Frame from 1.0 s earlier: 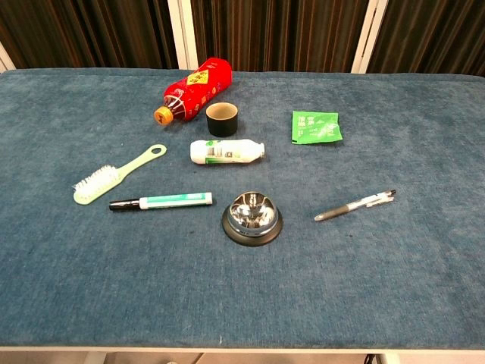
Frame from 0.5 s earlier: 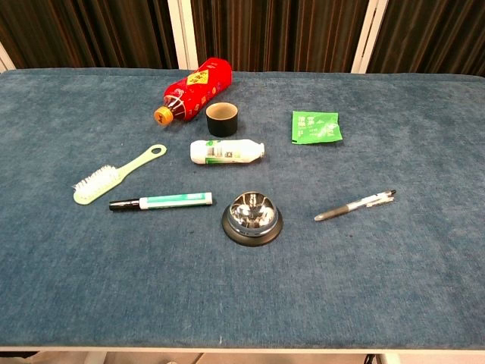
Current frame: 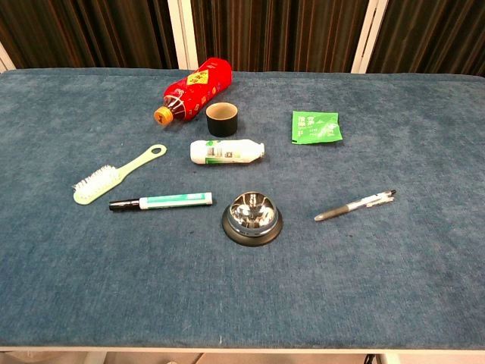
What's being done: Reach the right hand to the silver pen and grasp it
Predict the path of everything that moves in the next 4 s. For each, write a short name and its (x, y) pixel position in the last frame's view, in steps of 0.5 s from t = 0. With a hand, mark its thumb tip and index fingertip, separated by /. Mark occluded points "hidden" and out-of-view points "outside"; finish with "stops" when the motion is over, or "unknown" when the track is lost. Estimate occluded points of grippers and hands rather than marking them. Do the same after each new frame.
silver pen: (356, 206) (356, 206) (356, 206) (356, 206) (356, 206) (356, 209) (356, 209) (353, 197) (331, 84)
right robot hand: outside (444, 194)/(411, 157) (355, 197)/(341, 177) (358, 209)/(347, 193) (361, 215)/(352, 202) (355, 216)/(352, 206) (353, 215)/(353, 206) (350, 203)/(349, 194) (327, 90)/(327, 78)

